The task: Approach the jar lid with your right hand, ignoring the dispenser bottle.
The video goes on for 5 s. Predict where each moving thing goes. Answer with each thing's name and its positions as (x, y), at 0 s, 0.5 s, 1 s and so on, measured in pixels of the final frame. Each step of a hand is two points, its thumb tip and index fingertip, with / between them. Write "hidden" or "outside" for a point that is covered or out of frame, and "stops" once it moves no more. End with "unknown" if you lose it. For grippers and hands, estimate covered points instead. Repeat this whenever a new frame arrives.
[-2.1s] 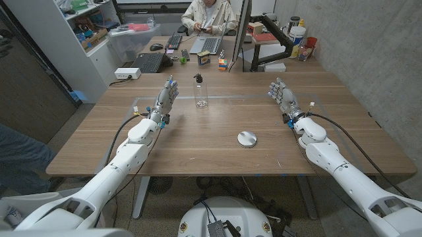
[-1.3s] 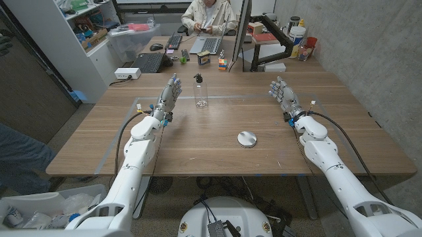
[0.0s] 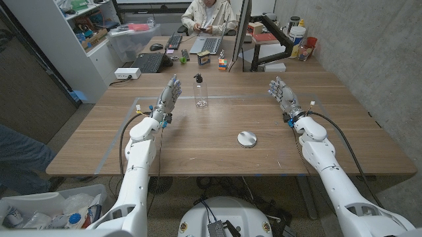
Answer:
right robot hand: (279, 82)/(278, 77) (279, 81)/(278, 76) (280, 79)/(279, 74) (281, 78)/(280, 73) (282, 77)/(281, 71) (283, 75)/(282, 69) (284, 73)/(281, 67) (284, 71)/(281, 64) (285, 70)/(281, 62) stops

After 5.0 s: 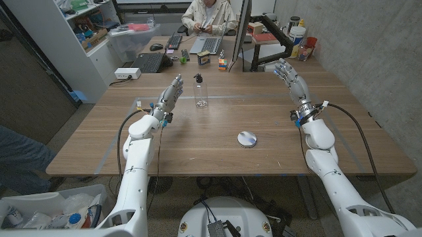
right robot hand: (286, 68)/(280, 59) (286, 68)/(281, 58) (286, 69)/(280, 58) (285, 70)/(279, 59) (282, 72)/(276, 60) (279, 75)/(273, 62) (275, 78)/(269, 64) (270, 82)/(265, 67) (266, 86)/(261, 71) (262, 91)/(256, 75) (256, 95)/(250, 79)

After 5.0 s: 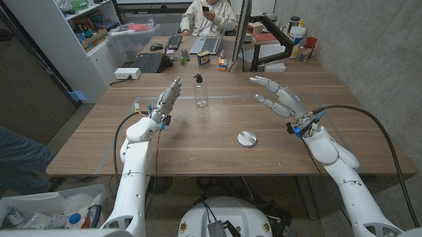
right robot hand: (256, 95)/(250, 79) (250, 100)/(244, 83) (247, 103)/(241, 86) (245, 107)/(239, 90) (243, 111)/(237, 94) (242, 117)/(235, 99) (239, 121)/(233, 105) (237, 125)/(230, 109) (235, 127)/(228, 111) (233, 128)/(226, 114) (231, 130)/(224, 117)

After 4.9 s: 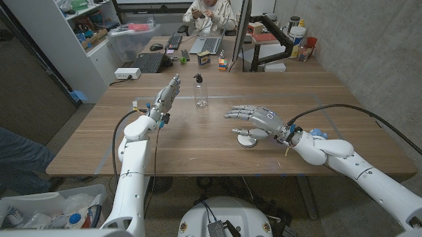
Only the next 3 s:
right robot hand: (231, 130)/(224, 117) (229, 131)/(222, 117) (228, 132)/(220, 119) (226, 136)/(218, 123) (224, 137)/(217, 125) stops

